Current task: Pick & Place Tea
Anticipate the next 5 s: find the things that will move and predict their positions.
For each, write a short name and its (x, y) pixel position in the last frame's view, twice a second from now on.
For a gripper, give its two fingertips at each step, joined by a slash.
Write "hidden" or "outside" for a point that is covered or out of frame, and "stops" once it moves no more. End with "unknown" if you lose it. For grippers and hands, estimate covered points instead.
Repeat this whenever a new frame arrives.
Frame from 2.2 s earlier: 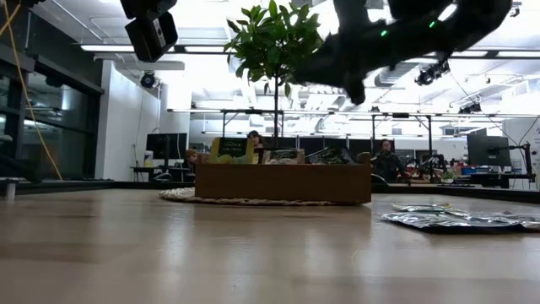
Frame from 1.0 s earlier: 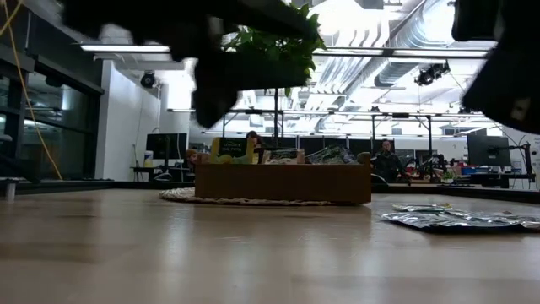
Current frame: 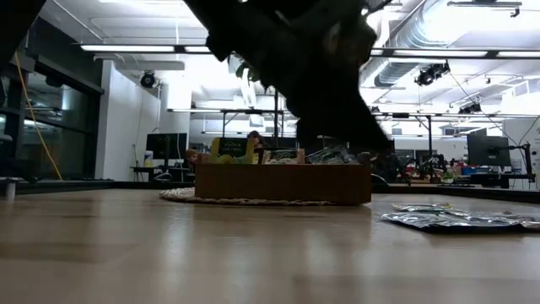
black and silver foil tea packet: (450, 222) (449, 220) (449, 217) (448, 215) (445, 215) (441, 215) (440, 215) (440, 215) (440, 215) (440, 216) (443, 218)
robot's left gripper: (387, 130)/(387, 130) (407, 168)/(407, 168) (397, 207)/(397, 207) (389, 228)/(389, 228) (383, 233)/(383, 233) (368, 239)/(368, 239) (369, 237)/(369, 237) (370, 239)/(370, 239) (371, 239)/(371, 239) stops
robot's right gripper: outside outside outside outside (487, 185)/(510, 217) outside outside outside outside outside outside

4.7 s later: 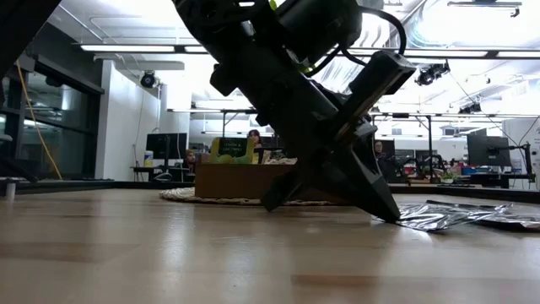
black and silver foil tea packet: (440, 216) (445, 219) (445, 219) (445, 220) (445, 220) (445, 220) (449, 222) (451, 225) stops
robot's left gripper: (366, 244)/(366, 244) (373, 242)/(373, 242) (372, 242)/(372, 242) (368, 244)/(368, 244) (368, 244)/(368, 244) (370, 243)/(370, 243) (370, 242)/(370, 242) (372, 241)/(372, 241) (373, 238)/(373, 238) (375, 237)/(375, 237) (378, 234)/(378, 234)

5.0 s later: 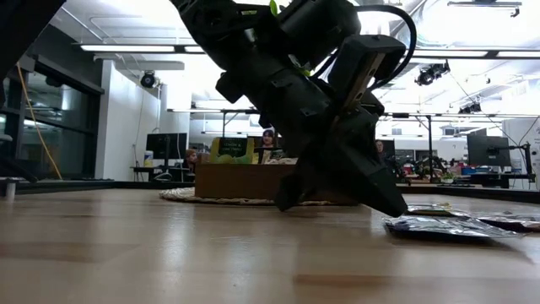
black and silver foil tea packet: (451, 227) (451, 227) (451, 227) (448, 227) (440, 226) (435, 225) (435, 225) (435, 224) (445, 223) (466, 213) (467, 229)
robot's left gripper: (378, 234)/(378, 234) (384, 230)/(384, 230) (390, 226)/(390, 226) (385, 229)/(385, 229) (381, 231)/(381, 231) (375, 232)/(375, 232) (360, 240)/(360, 240) (353, 265)/(353, 265) (357, 267)/(357, 267) (363, 260)/(364, 260) (389, 213)/(389, 212)
robot's right gripper: outside outside outside outside/(504, 227) (480, 223)/(459, 192) (494, 271)/(471, 235) (509, 290)/(487, 254) (504, 297)/(487, 266) (495, 292)/(494, 290) (490, 214)/(490, 213) (507, 63)/(507, 63)

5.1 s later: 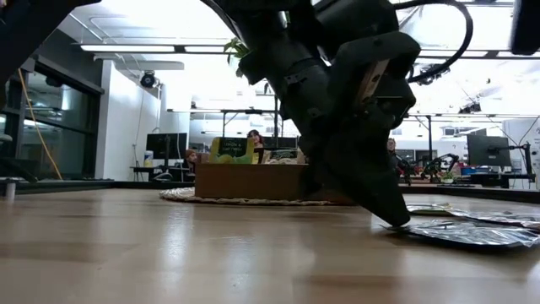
black and silver foil tea packet: (466, 233) (466, 233) (466, 233) (460, 230) (443, 223) (438, 223) (438, 224) (435, 223) (439, 228) (475, 213) (512, 171)
robot's left gripper: (389, 211)/(389, 211) (381, 195)/(381, 195) (449, 138)/(449, 138) (443, 191)/(443, 190) (403, 218)/(403, 218) (400, 222)/(400, 222) (400, 222)/(400, 222) (400, 222)/(400, 222) (399, 223)/(399, 223) (400, 222)/(400, 222) (412, 168)/(412, 168)
robot's right gripper: (519, 56)/(519, 56) outside outside outside outside (495, 178)/(457, 163) (496, 256)/(451, 224) (452, 247)/(421, 218) (452, 242)/(442, 233) (458, 212)/(457, 212) outside

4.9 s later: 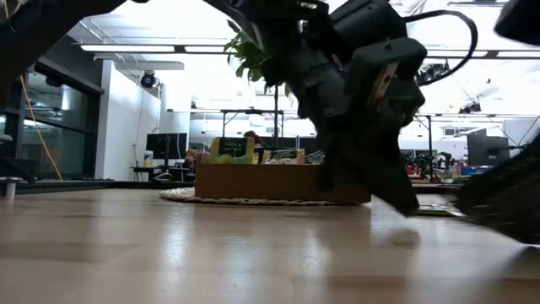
black and silver foil tea packet: (511, 196) (516, 69) (526, 45) (536, 20) (471, 14) (371, 33) (317, 57) (305, 58) (296, 60) (295, 62) (283, 60)
robot's left gripper: (410, 185)/(410, 185) (381, 134)/(381, 134) (358, 92)/(358, 92) (350, 75)/(350, 75) (326, 48)/(326, 47) (273, 37)/(273, 37) (273, 36)/(273, 36) (293, 48)/(294, 48) (299, 42)/(299, 42) (279, 52)/(291, 47) (277, 71)/(299, 64)
robot's right gripper: outside outside outside outside outside (360, 14)/(360, 14) (323, 40)/(323, 40) (305, 39)/(305, 39) (302, 43)/(302, 43) (302, 46)/(302, 46) (293, 45)/(293, 45)

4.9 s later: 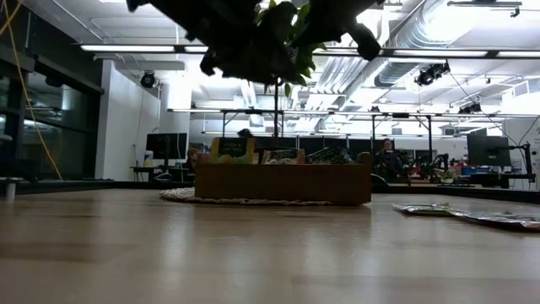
black and silver foil tea packet: (283, 59) (284, 62) (282, 65) (280, 67) (279, 67) (289, 68) (289, 68) (287, 69) (285, 71) (285, 78) (307, 80)
robot's left gripper: (275, 67)/(297, 59) (261, 62)/(285, 60) (268, 60)/(290, 57) (271, 62)/(292, 60) (273, 65)/(294, 62) (281, 69)/(303, 69) (277, 65)/(299, 66) (284, 65)/(290, 65) (288, 67)/(288, 67) (288, 76)/(288, 76) (305, 75)/(305, 75)
robot's right gripper: (293, 44)/(293, 44) (294, 49)/(294, 49) (294, 52)/(294, 52) (288, 60)/(288, 60) (286, 55)/(286, 55) (285, 52)/(285, 52) (284, 52)/(284, 52) (283, 52)/(283, 52) (282, 52)/(282, 52) (269, 51)/(277, 60) (307, 37)/(308, 47)

